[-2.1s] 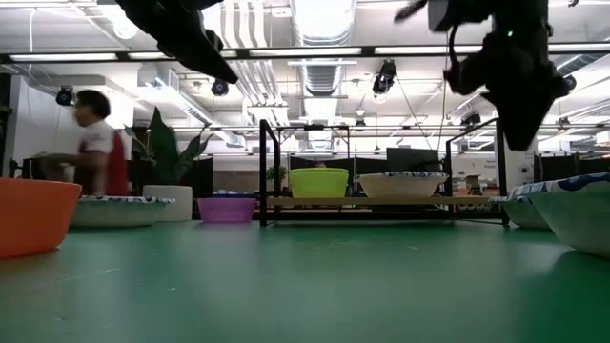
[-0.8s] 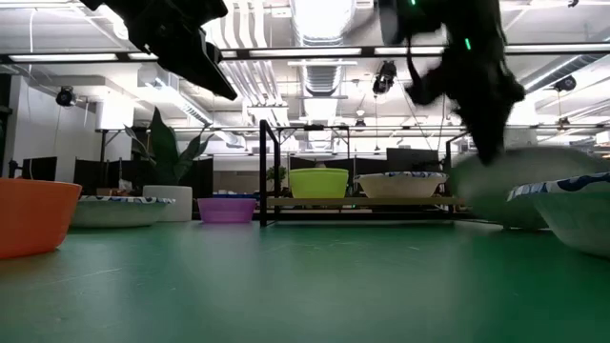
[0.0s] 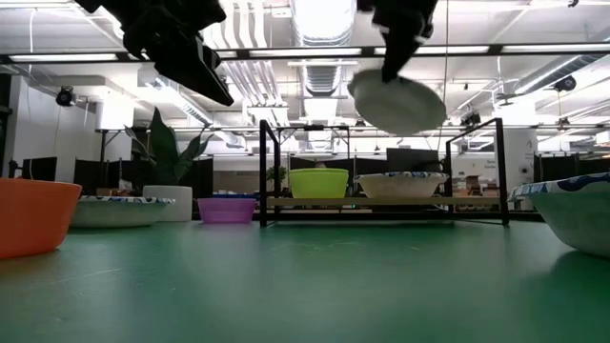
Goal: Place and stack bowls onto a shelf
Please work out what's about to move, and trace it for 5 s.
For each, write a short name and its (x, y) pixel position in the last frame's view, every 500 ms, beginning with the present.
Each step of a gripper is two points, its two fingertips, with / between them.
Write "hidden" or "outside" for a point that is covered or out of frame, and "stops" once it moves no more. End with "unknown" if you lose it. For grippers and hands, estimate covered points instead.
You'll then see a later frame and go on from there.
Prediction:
white paper bowl with blue pattern: (397, 102) (397, 145) (397, 180) stops
white paper bowl with blue pattern: (114, 212) (114, 212) (114, 212) (114, 212) (114, 212) (114, 212) (114, 212) (114, 212) (114, 212) (127, 188) (181, 135)
robot's left gripper: (231, 103)/(227, 101) (222, 111)/(218, 110) (221, 112)/(216, 111) (211, 120)/(207, 118) (155, 152)/(155, 151) (125, 168)/(129, 170) (119, 195)/(124, 200) (125, 201)/(131, 208) (128, 204)/(129, 205) (107, 173)/(107, 173) (169, 95)/(169, 95)
robot's right gripper: (386, 83)/(386, 83) (385, 131)/(385, 131) (383, 148)/(386, 144) (381, 119)/(384, 119) (384, 82)/(384, 86) (396, 83)/(395, 87) (397, 88)/(396, 92) (396, 87)/(396, 91) (400, 95)/(399, 99) (404, 100)/(403, 104) (427, 99)/(422, 103)

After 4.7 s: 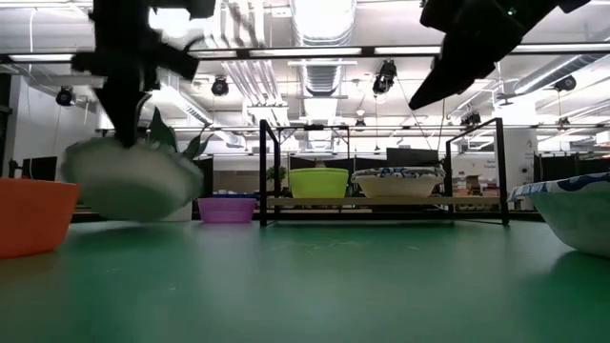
white paper bowl with blue pattern: (132, 179) (214, 106) (351, 36) (366, 85) (380, 133) (384, 141) (388, 149) (392, 156) (392, 156) (392, 156) (394, 164)
robot's left gripper: (127, 148)/(127, 148) (191, 61)/(191, 61) (314, 7)/(314, 7) (353, 93)/(353, 93) (367, 122)/(367, 122) (366, 124)/(366, 124) (365, 122)/(367, 128) (337, 71)/(339, 73) (281, 6)/(281, 4) (241, 15)/(241, 13) (242, 26)/(242, 25)
robot's right gripper: (413, 103)/(411, 107) (441, 79)/(434, 84) (470, 11)/(457, 20) outside outside outside outside (441, 39)/(440, 40) (396, 84)/(396, 84) (367, 115)/(367, 115) (370, 140)/(370, 140)

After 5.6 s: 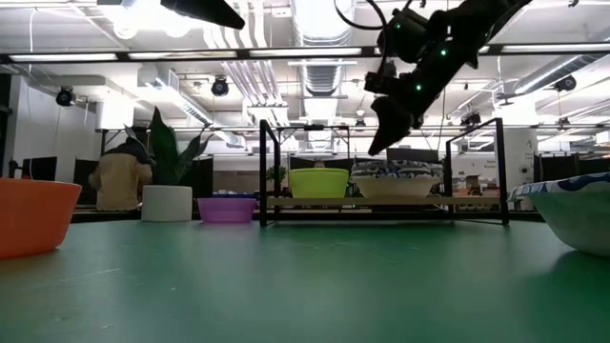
purple plastic bowl: (227, 211) (227, 211) (227, 211) (227, 211) (227, 211) (227, 211) (227, 211) (223, 208) (204, 200) (207, 154) (240, 73)
robot's left gripper: (244, 26)/(244, 24) (249, 49)/(249, 47) (234, 95)/(233, 96) (221, 121)/(219, 123) (215, 165)/(213, 168) (214, 181)/(213, 184) (217, 204)/(213, 212) (211, 218)/(208, 224) (199, 218)/(199, 218) (206, 168)/(206, 168) (235, 68)/(235, 68)
robot's right gripper: (370, 151)/(370, 151) (366, 111)/(366, 111) (384, 98)/(384, 98) (385, 93)/(385, 93) (390, 103)/(390, 103) (390, 103)/(390, 103) (393, 108)/(393, 108) (393, 108)/(393, 108) (393, 108)/(393, 108) (398, 114)/(398, 114) (403, 113)/(403, 113)

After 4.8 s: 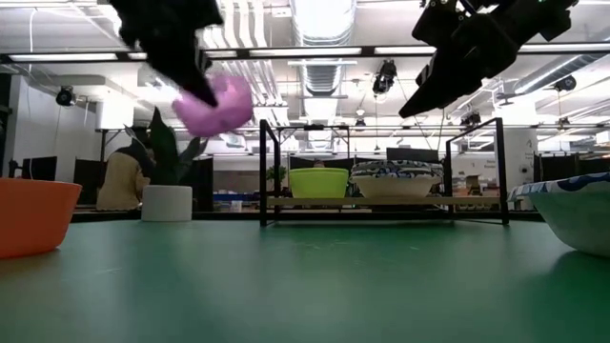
purple plastic bowl: (213, 106) (276, 49) (314, 85) (313, 116) (309, 142) (308, 155) (317, 172) (317, 178) stops
robot's left gripper: (216, 108)/(216, 108) (285, 37)/(285, 37) (320, 97)/(320, 97) (316, 138)/(316, 138) (317, 148)/(317, 148) (319, 144)/(320, 147) (315, 143)/(316, 146) (303, 121)/(305, 120) (261, 119)/(258, 117) (231, 88)/(233, 86) (232, 82)/(234, 81)
robot's right gripper: (401, 114)/(401, 114) (418, 102)/(418, 102) (445, 62)/(445, 62) (447, 61)/(447, 61) (447, 61)/(447, 61) (447, 61)/(447, 61) (447, 62)/(447, 62) (441, 58)/(441, 58) (430, 39)/(430, 39) (408, 47)/(408, 47) (423, 83)/(417, 93)

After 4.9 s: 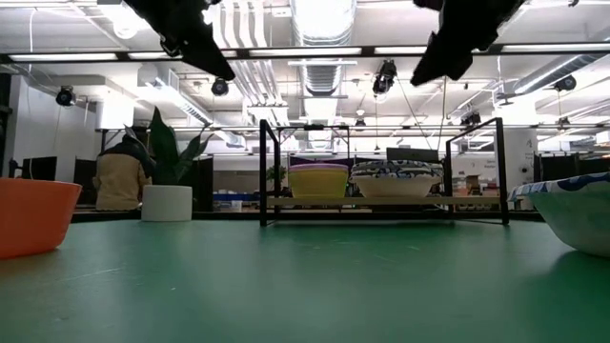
white paper bowl with blue pattern: (578, 213) (578, 213) (578, 213) (580, 213) (449, 118) (377, 82) (377, 116) (386, 153) (391, 170) stops
robot's left gripper: (232, 79)/(234, 77) (227, 99)/(229, 99) (227, 101)/(228, 102) (229, 101)/(230, 102) (235, 95)/(236, 96) (224, 106)/(224, 108) (222, 107)/(222, 109) (222, 107)/(222, 109) (222, 107)/(222, 109) (218, 115)/(218, 117) (215, 121)/(215, 119)
robot's right gripper: (415, 77)/(412, 83) (508, 135)/(492, 148) (577, 185)/(553, 190) (597, 219)/(578, 220) (470, 123)/(470, 123) (376, 61)/(376, 61) (409, 99)/(409, 99) (402, 142)/(404, 142) (403, 141)/(410, 141) (374, 96)/(378, 99) (382, 53)/(381, 58)

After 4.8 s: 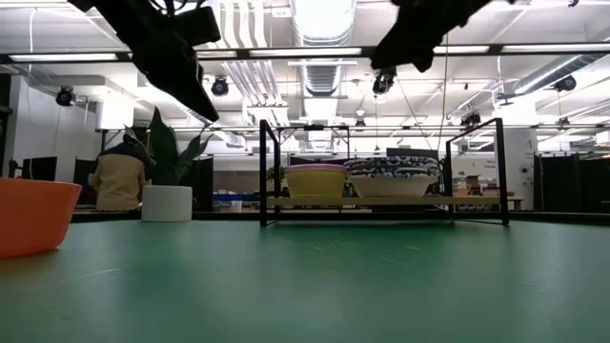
orange plastic bowl: (30, 217) (30, 217) (30, 217) (30, 217) (30, 217) (29, 217) (26, 217) (41, 188) (136, 70) (264, 70) (317, 102)
robot's left gripper: (217, 120)/(216, 120) (207, 120)/(206, 114) (204, 123)/(203, 116) (197, 127)/(198, 119) (194, 129)/(198, 114) (144, 121)/(143, 93) (58, 192)/(35, 180) (36, 202)/(35, 201) (193, 79)/(193, 79) (295, 50)/(295, 50) (302, 95)/(302, 95)
robot's right gripper: (370, 62)/(371, 67) (398, 62)/(395, 66) (408, 68)/(403, 71) (437, 50)/(433, 52) (452, 45)/(448, 47) stops

